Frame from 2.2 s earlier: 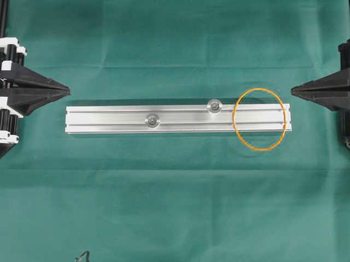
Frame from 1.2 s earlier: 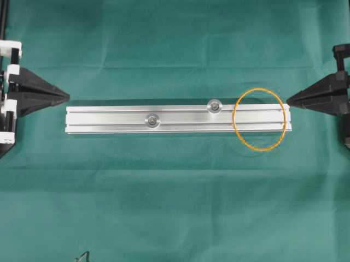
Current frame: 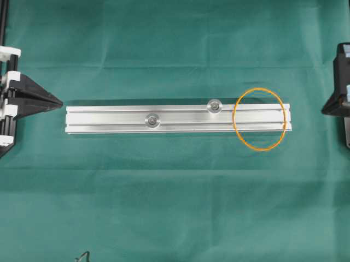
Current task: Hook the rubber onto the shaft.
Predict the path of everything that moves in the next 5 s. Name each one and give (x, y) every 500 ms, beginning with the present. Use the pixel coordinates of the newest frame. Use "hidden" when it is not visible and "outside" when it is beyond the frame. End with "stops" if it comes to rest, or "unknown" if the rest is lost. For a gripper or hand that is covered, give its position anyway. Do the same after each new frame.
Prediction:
robot's right gripper: (334, 110) (342, 109) (345, 109) (345, 108) (342, 108) (316, 111) (286, 116) (283, 117) (279, 124) (271, 137) (264, 145)

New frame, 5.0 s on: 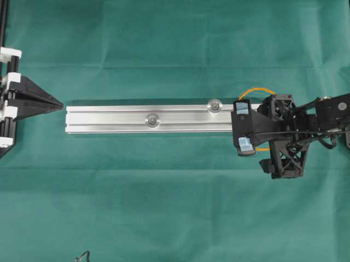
orange rubber ring: (260, 119) (260, 119) (260, 119) (260, 119) (258, 121) (261, 123) (265, 117) (270, 110) (270, 111) (262, 111) (239, 110)
robot's right gripper: (264, 145) (266, 150) (265, 151) (265, 151) (265, 151) (268, 150) (283, 138) (289, 133) (289, 133) (284, 133) (254, 133)

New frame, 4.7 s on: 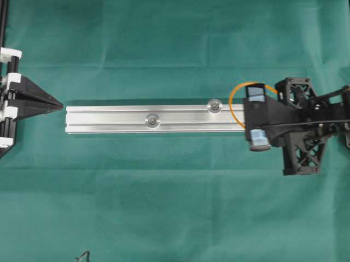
orange rubber ring: (257, 110) (229, 111) (219, 110) (218, 112) (216, 114) (214, 116) (214, 117) (214, 118) (214, 120) (214, 125) (214, 131)
robot's right gripper: (274, 132) (244, 134) (233, 132) (227, 134) (228, 136) (228, 136) (228, 136) (228, 136) (228, 138) (226, 143) (226, 152)

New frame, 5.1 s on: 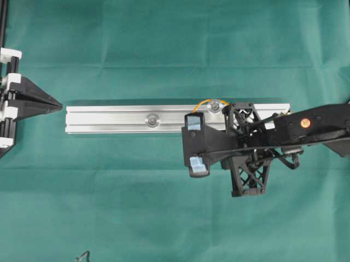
orange rubber ring: (214, 133) (216, 137) (215, 139) (210, 137) (201, 134) (194, 128) (190, 123) (187, 117) (187, 113) (186, 113) (182, 111)
robot's right gripper: (226, 155) (225, 169) (222, 171) (210, 171) (192, 165) (178, 147) (166, 145) (163, 135) (162, 125) (161, 125) (150, 122)

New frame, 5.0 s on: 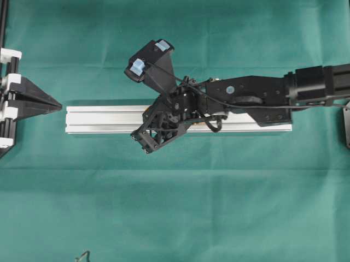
robot's right gripper: (151, 122) (149, 122) (145, 121) (144, 119) (143, 122) (143, 127) (144, 134) (155, 140) (159, 139) (168, 137) (171, 135)

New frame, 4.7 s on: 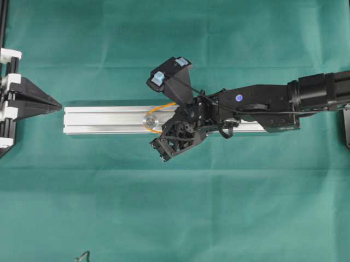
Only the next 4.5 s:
robot's right gripper: (170, 136) (172, 134) (172, 132) (171, 131) (179, 118) (191, 103) (191, 102) (200, 103) (211, 101) (231, 95)

